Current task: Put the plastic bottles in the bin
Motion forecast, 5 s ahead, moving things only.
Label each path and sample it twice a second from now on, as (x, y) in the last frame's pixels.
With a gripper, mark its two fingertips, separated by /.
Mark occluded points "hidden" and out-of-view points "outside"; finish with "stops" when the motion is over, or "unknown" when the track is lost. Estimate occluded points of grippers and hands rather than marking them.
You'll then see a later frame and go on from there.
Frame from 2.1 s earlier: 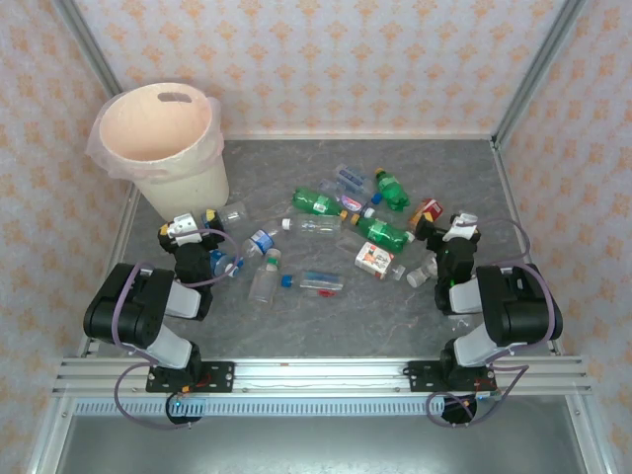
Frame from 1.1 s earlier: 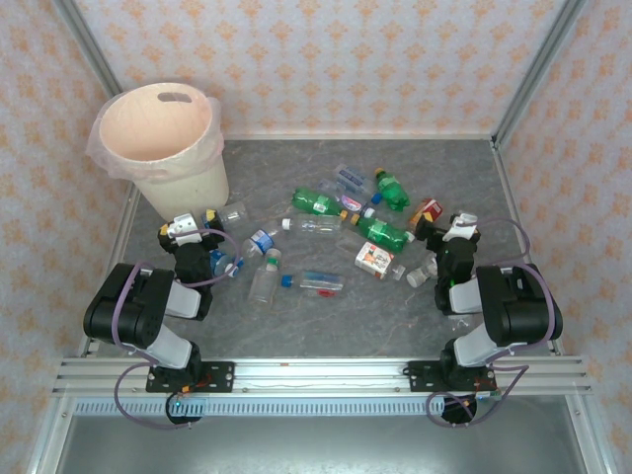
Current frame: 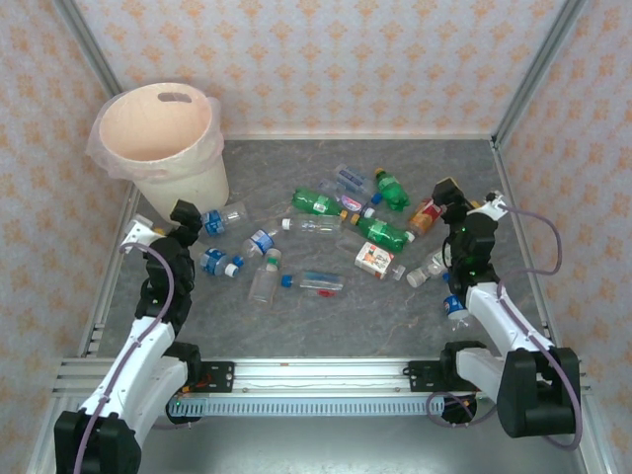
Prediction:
blue-label bottle with white cap: (210, 260) (210, 260) (210, 260) (210, 260) (205, 257) (185, 230) (157, 188) (128, 146) hidden hidden hidden
robot's left gripper: (159, 228)/(179, 202) (183, 263)/(200, 235) (193, 273)/(211, 246) (196, 274)/(212, 248) (199, 267)/(210, 248) (183, 254)/(192, 235) (130, 225)/(144, 204) (104, 157)/(124, 139) (120, 109)/(143, 95) (130, 109)/(160, 95) (124, 109)/(164, 90)
robot's right gripper: (450, 180)/(471, 202) (397, 196)/(417, 209) (363, 215)/(387, 220) (357, 219)/(383, 223) (355, 220)/(380, 224) (350, 222)/(375, 224) (329, 239)/(355, 230) (329, 245)/(353, 233) (334, 246)/(357, 230) stops

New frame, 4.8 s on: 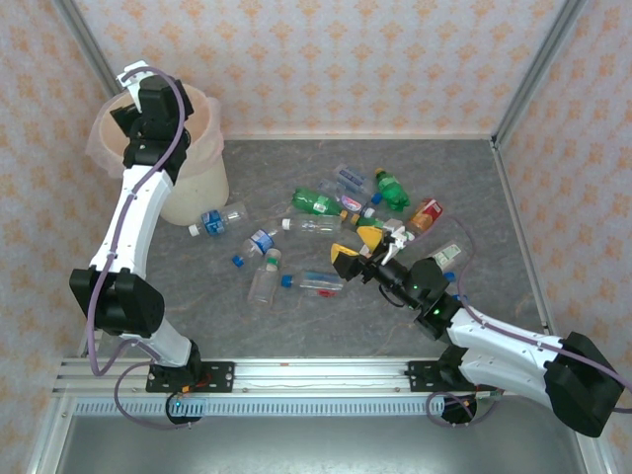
clear bottle with green neck label: (265, 277) (265, 277) (265, 277) (265, 277) (265, 277) (265, 277) (265, 277) (264, 277) (261, 272) (249, 239) (222, 194)
robot's left gripper: (123, 109)/(163, 90) (135, 110)/(175, 90) (151, 138)/(190, 119) (186, 194)/(218, 181) (228, 247)/(256, 241) (242, 274)/(272, 272) (247, 281)/(275, 280) (248, 289)/(273, 288) (251, 287)/(271, 286) (240, 255)/(260, 252) (216, 224)/(237, 218)
robot's right gripper: (335, 245)/(358, 230) (335, 245)/(358, 230) (328, 217)/(355, 204) (294, 165)/(327, 153) (299, 165)/(331, 154) (296, 170)/(327, 158) (287, 180)/(316, 168) (284, 184)/(312, 172) (283, 185)/(310, 173) (277, 195)/(300, 181) (276, 199)/(296, 183)

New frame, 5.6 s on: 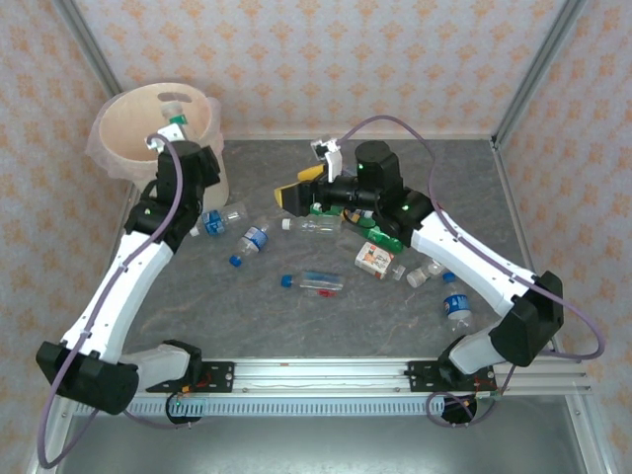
clear bottle with green neck label: (188, 141) (170, 114) (155, 91) hidden hidden hidden hidden hidden hidden hidden hidden
blue-label bottle with blue cap: (252, 241) (252, 241) (252, 241) (252, 241) (252, 241) (252, 241) (252, 241) (253, 241) (255, 242) (254, 240) (251, 208)
robot's left gripper: (179, 162)/(201, 153) (158, 118)/(180, 107) (147, 118)/(177, 99) (145, 119)/(180, 98) (143, 125)/(177, 104) (185, 164)/(221, 155) (224, 207)/(256, 209) (234, 230)/(261, 233) (244, 242)/(269, 246) (250, 241)/(268, 243) (242, 205)/(261, 205)
robot's right gripper: (277, 193)/(298, 178) (281, 185)/(304, 169) (283, 183)/(306, 168) stops

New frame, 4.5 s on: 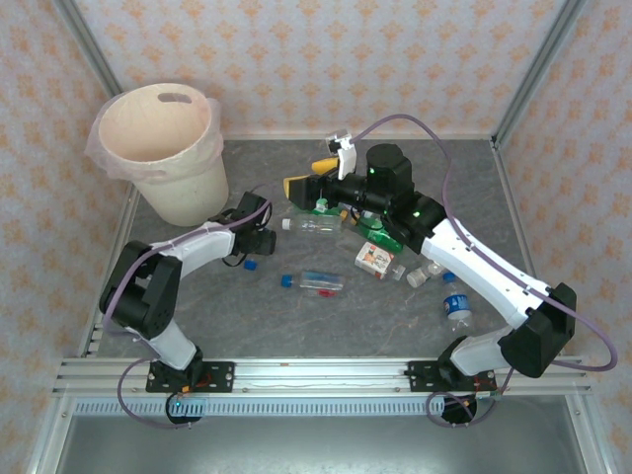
blue-label bottle with blue cap: (254, 240) (251, 205) (196, 132) hidden hidden hidden hidden hidden hidden hidden hidden
robot's left gripper: (250, 240)/(268, 243) (240, 202)/(259, 202) (184, 135)/(206, 130) (134, 103)/(155, 92) (118, 73)/(138, 60) (121, 77)/(140, 66) (112, 83)/(150, 60) (118, 102)/(156, 79) (169, 139)/(208, 125) (216, 190)/(253, 187) (216, 204)/(251, 204)

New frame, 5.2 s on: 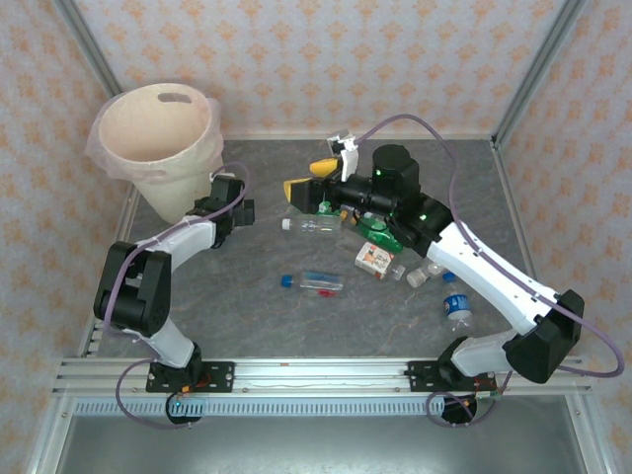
blue-label bottle with white cap: (225, 226) (229, 230) (233, 234) (238, 235) (245, 221) (238, 178) (204, 145) (166, 115) (154, 104) hidden hidden
robot's left gripper: (208, 208)/(243, 207) (214, 216)/(247, 215) (222, 233)/(253, 230) (230, 242)/(252, 240) (236, 228)/(257, 226) (230, 183)/(252, 180) (206, 148)/(231, 142) (157, 129)/(180, 117) (143, 114)/(164, 100) (141, 109)/(164, 93) (135, 109)/(168, 87)
robot's right gripper: (286, 185)/(310, 169) (285, 187)/(309, 170) (285, 187)/(309, 170) (285, 186)/(309, 170) (285, 187)/(309, 170) (281, 192)/(304, 175) (273, 190)/(298, 173) (261, 178)/(290, 164) (247, 175)/(278, 162) stops

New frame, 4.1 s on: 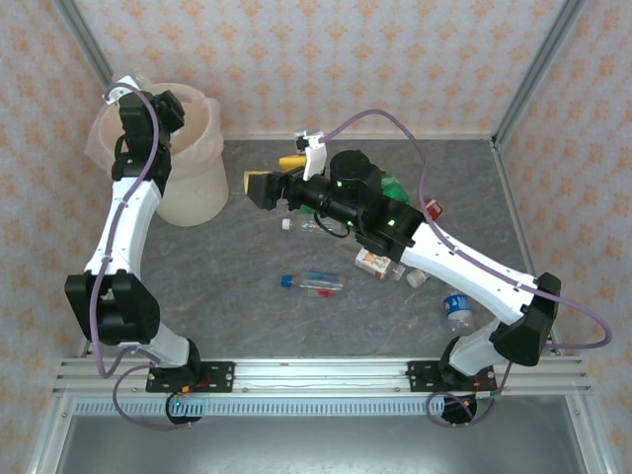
square clear bottle with blue cap: (314, 282) (314, 282) (314, 282) (314, 282) (314, 282) (314, 282) (314, 282) (314, 282) (314, 282) (314, 282) (315, 267)
robot's left gripper: (142, 112)/(163, 98) (136, 110)/(167, 87) (135, 110)/(168, 87) (139, 112)/(171, 89) (188, 140)/(221, 123) (223, 188)/(255, 176) (238, 221)/(267, 211) (239, 232)/(267, 223) (232, 231)/(260, 222) (231, 232)/(258, 222) (247, 238)/(267, 226)
robot's right gripper: (247, 175)/(279, 162) (249, 177)/(281, 164) (249, 176)/(281, 164) (250, 176)/(282, 163) (257, 181)/(290, 168) (259, 184)/(292, 173) (275, 207)/(310, 199) (308, 261)/(341, 249) (313, 291)/(341, 275) (315, 299)/(332, 287) (315, 285)/(330, 275)

